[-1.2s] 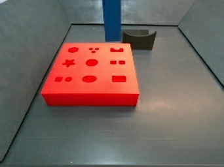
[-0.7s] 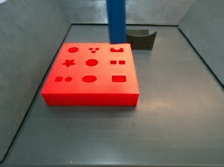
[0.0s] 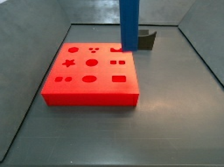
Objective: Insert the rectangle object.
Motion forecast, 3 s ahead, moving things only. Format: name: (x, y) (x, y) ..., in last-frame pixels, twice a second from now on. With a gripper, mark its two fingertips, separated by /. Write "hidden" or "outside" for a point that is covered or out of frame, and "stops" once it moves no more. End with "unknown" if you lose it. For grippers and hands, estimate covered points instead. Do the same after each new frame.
blue rectangular peg: (129, 12) (127, 30) (123, 39) (120, 46) (118, 50) (119, 63) (119, 67)
gripper: outside (136, 13)/(116, 15) (132, 22)/(112, 24) (128, 30)/(109, 31) (127, 33)/(108, 34) (127, 49)/(109, 49) (127, 54)/(110, 54)

